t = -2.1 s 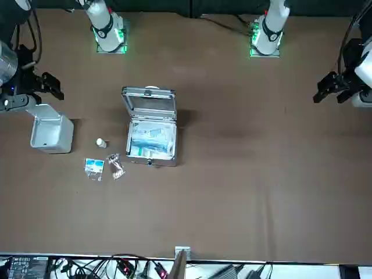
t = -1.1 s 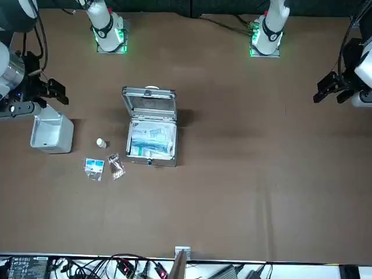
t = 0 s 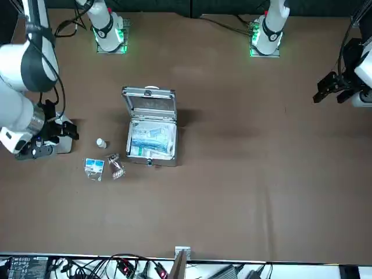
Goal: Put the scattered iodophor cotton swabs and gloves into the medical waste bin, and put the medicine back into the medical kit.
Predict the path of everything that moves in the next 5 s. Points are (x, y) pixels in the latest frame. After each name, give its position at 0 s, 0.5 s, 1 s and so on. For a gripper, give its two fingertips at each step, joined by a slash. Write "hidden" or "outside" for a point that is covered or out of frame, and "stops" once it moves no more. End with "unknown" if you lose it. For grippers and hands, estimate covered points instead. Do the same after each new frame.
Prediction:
clear packet with blue label: (94, 169) (94, 169) (94, 169) (94, 169) (94, 169) (94, 169) (94, 167) (94, 167) (85, 166) (73, 165) (61, 160)
left gripper: (78, 139)/(75, 131) (82, 148)/(78, 140) (85, 156)/(82, 148) (87, 163)/(86, 154) (86, 166)/(88, 157) (86, 167)/(88, 160) (85, 166)/(87, 162) (83, 166)/(85, 164) (74, 164)/(75, 161) (60, 160)/(61, 157) (48, 151)/(49, 149)

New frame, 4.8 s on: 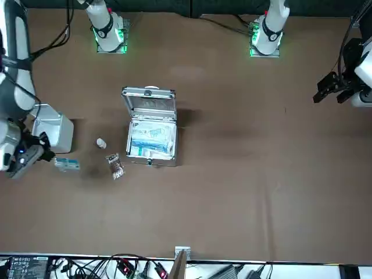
clear packet with blue label: (67, 164) (55, 155) (43, 145) (40, 139) (49, 138) hidden hidden hidden hidden hidden hidden
left gripper: (53, 158)/(55, 155) (43, 145)/(44, 143) (33, 133)/(33, 131) (30, 127)/(31, 125) (30, 131)/(36, 123) (33, 143)/(45, 128) (62, 149)/(74, 134) (87, 157)/(96, 144) (97, 159)/(103, 147) (104, 161)/(108, 149) (112, 162)/(113, 151)

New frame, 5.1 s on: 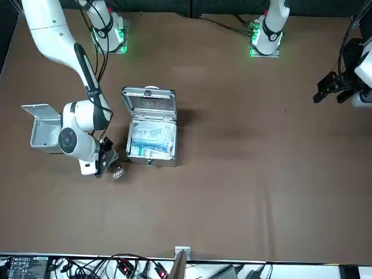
clear packet of brown swabs: (116, 166) (116, 166) (116, 166) (116, 167) (113, 171) (106, 174) (84, 169) (55, 150) (43, 132) (45, 128) (53, 133)
left gripper: (113, 162)/(114, 151) (114, 161)/(115, 153) (114, 160)/(116, 154) (115, 159)/(116, 156) (113, 160)/(114, 157) (106, 161)/(107, 158) (84, 156)/(85, 153) (54, 137)/(56, 135) (42, 120)/(44, 118) (38, 117)/(43, 112) (36, 122)/(46, 113)

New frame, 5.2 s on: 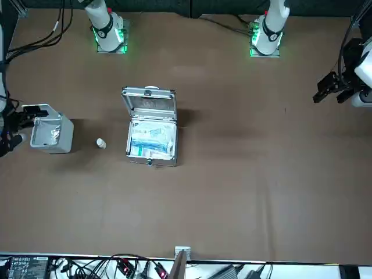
small white medicine bottle: (101, 143) (101, 143) (101, 143) (101, 143) (101, 143) (101, 143) (101, 143) (101, 145) (102, 147) (111, 149) (126, 148)
left gripper: (35, 124)/(48, 114) (58, 135)/(70, 127) (80, 144)/(90, 138) (94, 145)/(102, 141) (98, 144)/(106, 141) (98, 145)/(107, 142) (98, 145)/(107, 143) (98, 145)/(106, 144) (99, 148)/(107, 146) (108, 149)/(116, 147) (122, 148)/(130, 147)

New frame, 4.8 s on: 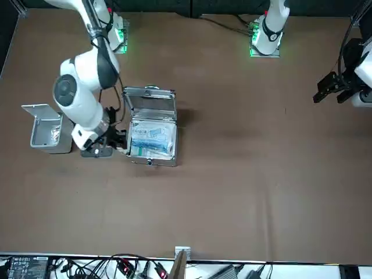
small white medicine bottle: (122, 149) (134, 147) (146, 146) (153, 147) (152, 150) (152, 151) stops
left gripper: (118, 148)/(126, 147) (130, 147)/(138, 146) (142, 145)/(149, 144) (149, 146)/(157, 145) (148, 150)/(156, 149) (148, 150)/(157, 150) (142, 150)/(156, 151) (124, 149)/(137, 150) (96, 138)/(107, 139) (79, 119)/(82, 115) (66, 103)/(61, 95)

